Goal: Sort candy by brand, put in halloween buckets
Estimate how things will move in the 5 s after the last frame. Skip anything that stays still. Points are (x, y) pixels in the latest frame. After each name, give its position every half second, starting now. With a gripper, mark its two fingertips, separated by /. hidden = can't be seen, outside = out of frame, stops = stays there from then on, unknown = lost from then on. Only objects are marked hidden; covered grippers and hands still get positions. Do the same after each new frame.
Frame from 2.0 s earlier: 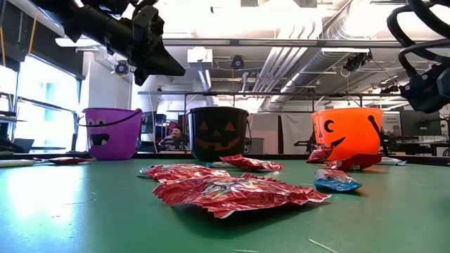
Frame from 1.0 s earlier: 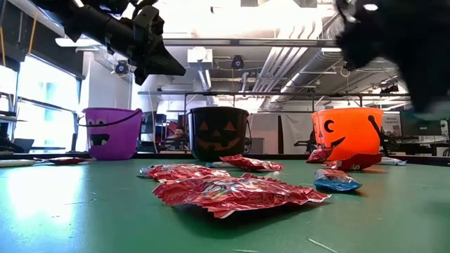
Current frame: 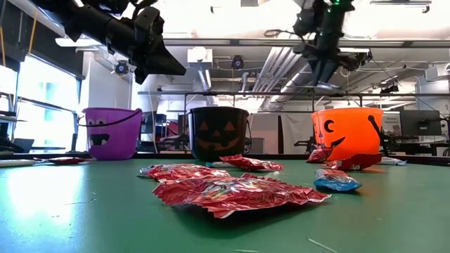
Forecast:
blue and white candy bar: (162, 171) (162, 171) (162, 171) (162, 171) (162, 171) (162, 171) (162, 171) (162, 171) (162, 171) (159, 171) (151, 171)
robot's left gripper: (186, 73)/(186, 73) (186, 73)/(186, 73) (185, 73)/(185, 73) (186, 72)/(186, 72) (186, 72)/(186, 72) (182, 77)/(182, 77) (159, 91)/(157, 87) (164, 134)/(163, 126) (151, 179)/(155, 176) (138, 185)/(139, 184) (146, 150)/(146, 150)
robot's right gripper: (316, 87)/(320, 88) (338, 112)/(343, 111) (343, 132)/(348, 131) (340, 129)/(353, 128) (318, 79)/(330, 81) (310, 51)/(317, 64) (321, 60)/(329, 77) (315, 58)/(319, 73) (318, 58)/(318, 72) stops

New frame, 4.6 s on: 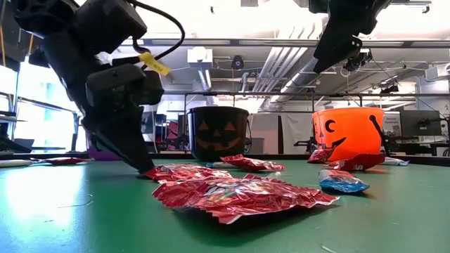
blue and white candy bar: (158, 171) (149, 171) (141, 171) (141, 171) (141, 171) (141, 171) (149, 164) (162, 160) (176, 160) (189, 160) (191, 159)
robot's left gripper: (138, 182)/(138, 182) (152, 138)/(152, 138) (182, 84)/(182, 84) (143, 120)/(146, 111) (131, 155)/(138, 145) (124, 176)/(131, 172) (123, 177)/(123, 177) (142, 167)/(142, 167) (151, 183)/(151, 183) (155, 186)/(155, 186) (157, 185)/(157, 185)
robot's right gripper: (316, 60)/(317, 72) (310, 54)/(312, 69) (256, 58)/(258, 73) (255, 91)/(258, 101) (256, 92)/(259, 102) (258, 93)/(260, 103) (257, 96)/(260, 104) (241, 84)/(248, 102) (211, 123)/(225, 143) (203, 133)/(217, 152) (197, 134)/(209, 154)

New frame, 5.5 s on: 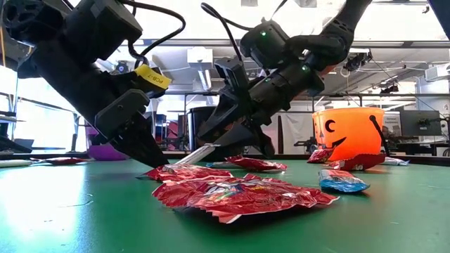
blue and white candy bar: (193, 157) (195, 155) (197, 152) (199, 149) (205, 135) (212, 122) (281, 92) (330, 87) (354, 103) hidden hidden
robot's left gripper: (159, 183)/(159, 183) (167, 177)/(167, 177) (177, 170)/(177, 170) (181, 167)/(181, 167) (184, 157)/(186, 157) (193, 105)/(197, 101) (194, 79)/(197, 73) (195, 79)/(197, 73) (195, 82)/(198, 75) stops
robot's right gripper: (199, 138)/(207, 151) (199, 138)/(208, 152) (199, 138)/(205, 148) (202, 143)/(203, 145) (200, 139)/(201, 140) (218, 111)/(219, 112) (283, 81)/(285, 81) (335, 74)/(336, 74) (354, 103)/(355, 103) (353, 113)/(359, 112) (344, 93)/(357, 93)

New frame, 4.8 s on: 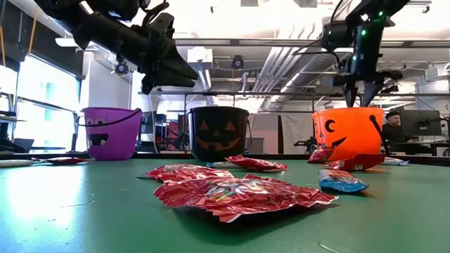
blue and white candy bar: (389, 161) (389, 161) (389, 161) (389, 161) (389, 161) (389, 161) (386, 161) (379, 162) (372, 160) (356, 148) (346, 123)
robot's left gripper: (195, 85)/(198, 78) (195, 85)/(198, 78) (191, 91)/(194, 85) (189, 94)/(192, 88) (189, 94)/(191, 88) (189, 94)/(191, 88) (189, 94)/(191, 89) (186, 98)/(188, 93) stops
robot's right gripper: (350, 110)/(363, 108) (338, 68)/(349, 71) (356, 62)/(366, 67) (372, 101)/(383, 107) (384, 130)/(397, 133) (379, 143)/(398, 141) (370, 158)/(388, 154) (364, 169)/(379, 166) (368, 169)/(374, 168) (346, 150)/(351, 151) (302, 97)/(305, 98)

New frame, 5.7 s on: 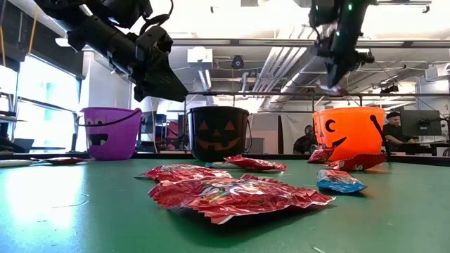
robot's left gripper: (184, 100)/(187, 95) (184, 100)/(187, 94) (185, 99)/(187, 94) (192, 91)/(194, 86) (192, 89)/(192, 86) (180, 91)/(180, 91) (181, 96)/(180, 95) (130, 91)/(130, 91) outside outside outside
robot's right gripper: (330, 89)/(330, 89) (341, 118)/(343, 118) (325, 90)/(334, 90) (305, 82)/(306, 82) (288, 59)/(288, 59) (282, 44)/(285, 49) (274, 59)/(279, 67) (274, 71)/(279, 77) (280, 77)/(281, 82) stops

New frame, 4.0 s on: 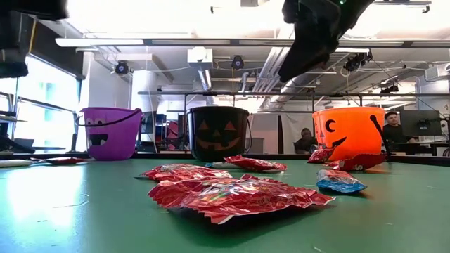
silvery wrapped candy bar: hidden hidden hidden hidden hidden hidden hidden hidden (195, 61) (213, 22) (219, 6)
robot's left gripper: outside outside outside outside outside outside (121, 51)/(121, 51) (181, 74)/(181, 74) (194, 57)/(194, 56) (212, 16)/(212, 16) outside
robot's right gripper: (280, 77)/(281, 82) (279, 77)/(281, 81) (279, 77)/(281, 81) (279, 77)/(280, 81) (279, 77)/(280, 81) (279, 77)/(280, 81) (271, 68)/(274, 74) (265, 67)/(269, 73) (254, 57)/(259, 65) outside/(238, 19) outside/(217, 17)

